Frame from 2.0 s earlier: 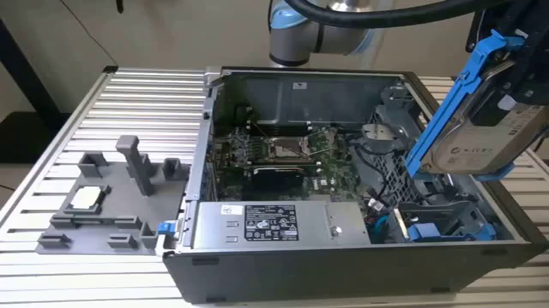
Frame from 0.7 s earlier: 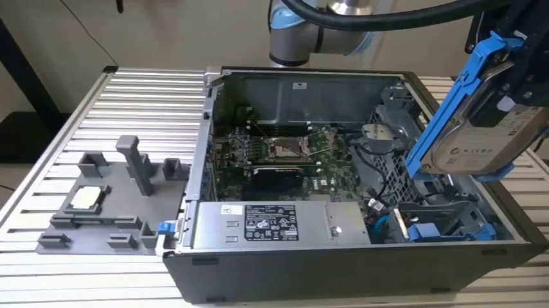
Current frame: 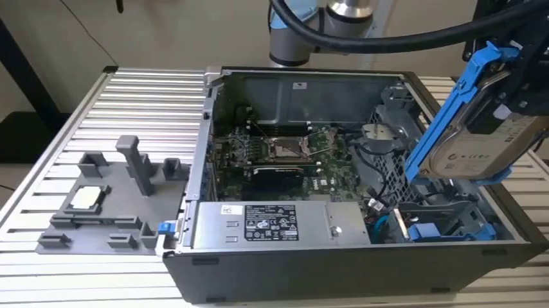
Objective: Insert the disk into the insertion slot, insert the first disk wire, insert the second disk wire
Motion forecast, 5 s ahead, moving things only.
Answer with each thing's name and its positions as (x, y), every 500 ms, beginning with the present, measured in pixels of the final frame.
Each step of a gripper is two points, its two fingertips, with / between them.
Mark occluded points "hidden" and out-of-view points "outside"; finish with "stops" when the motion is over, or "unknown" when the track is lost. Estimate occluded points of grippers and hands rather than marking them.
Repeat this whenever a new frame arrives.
hard disk in blue caddy: (494, 120) (495, 126) (494, 132) (492, 137) (492, 140) (492, 143) (492, 146) (492, 149) (490, 153) (487, 157) (485, 161)
gripper: (466, 115)/(479, 130) (469, 120)/(482, 135) (468, 126)/(481, 142) (466, 131)/(479, 146) (464, 134)/(477, 150) (466, 138)/(479, 154) (466, 141)/(479, 157) (466, 144)/(478, 160) (463, 147)/(476, 163) (461, 151)/(473, 166) (458, 154)/(470, 170)

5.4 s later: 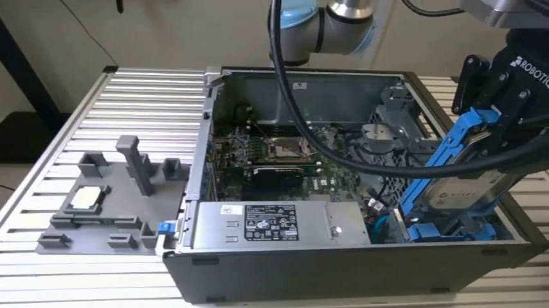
hard disk in blue caddy: (483, 164) (481, 168) (480, 171) (479, 174) (477, 177) (475, 180) (473, 183) (471, 186) (468, 190) (464, 195) (460, 200)
gripper: (456, 157)/(468, 173) (456, 161)/(467, 177) (456, 165)/(467, 180) (455, 166)/(466, 182) (454, 166)/(465, 181) (454, 167)/(464, 183) (453, 169)/(463, 184) (450, 172)/(460, 188) (447, 177)/(457, 192) (443, 182)/(453, 197) (440, 186)/(449, 201)

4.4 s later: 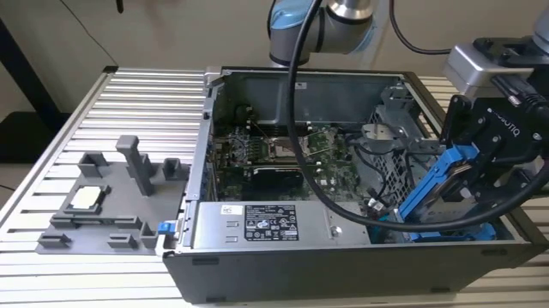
hard disk in blue caddy: (465, 194) (461, 199) (456, 204) (452, 209) (448, 212) (447, 214) (445, 217) (439, 222) (434, 228) (428, 233) (424, 238)
gripper: (444, 181)/(454, 196) (441, 185)/(450, 200) (438, 189)/(446, 205) (434, 193)/(443, 209) (431, 197)/(440, 212) (429, 200)/(437, 215) (429, 200)/(437, 215) (428, 198)/(439, 218) (428, 197)/(439, 219) (427, 191)/(443, 221) (434, 181)/(452, 211)

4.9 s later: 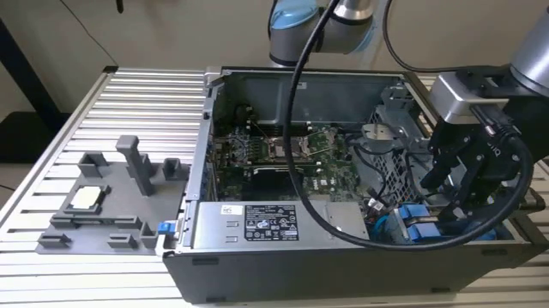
gripper: (433, 183)/(450, 213) (441, 173)/(460, 203) (444, 167)/(464, 197) (447, 163)/(466, 193) (448, 154)/(465, 184) (448, 143)/(463, 174) (448, 143)/(463, 173) (448, 144)/(464, 174) (449, 145)/(466, 175) (452, 145)/(470, 175) (453, 146)/(471, 175)

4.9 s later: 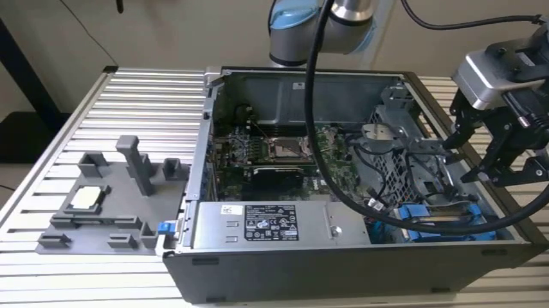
gripper: (452, 145)/(470, 175) (453, 146)/(470, 176) (453, 146)/(470, 176) (455, 151)/(467, 171) (456, 154)/(465, 169) (458, 158)/(462, 164) (458, 158)/(462, 164) (458, 158)/(462, 164) (458, 163)/(462, 169) (459, 168)/(463, 174) (462, 174)/(465, 180)

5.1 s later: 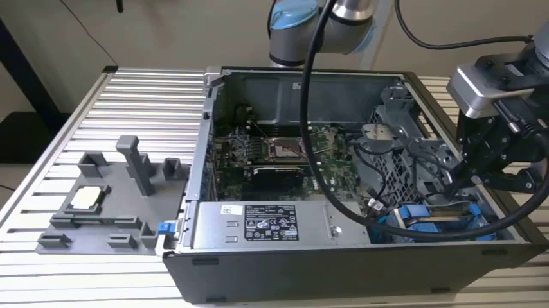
gripper: (462, 175)/(466, 181) (460, 180)/(464, 186) (458, 184)/(462, 190) (458, 187)/(462, 193) (457, 191)/(461, 197) (458, 192)/(461, 198) (459, 195)/(462, 201) stops

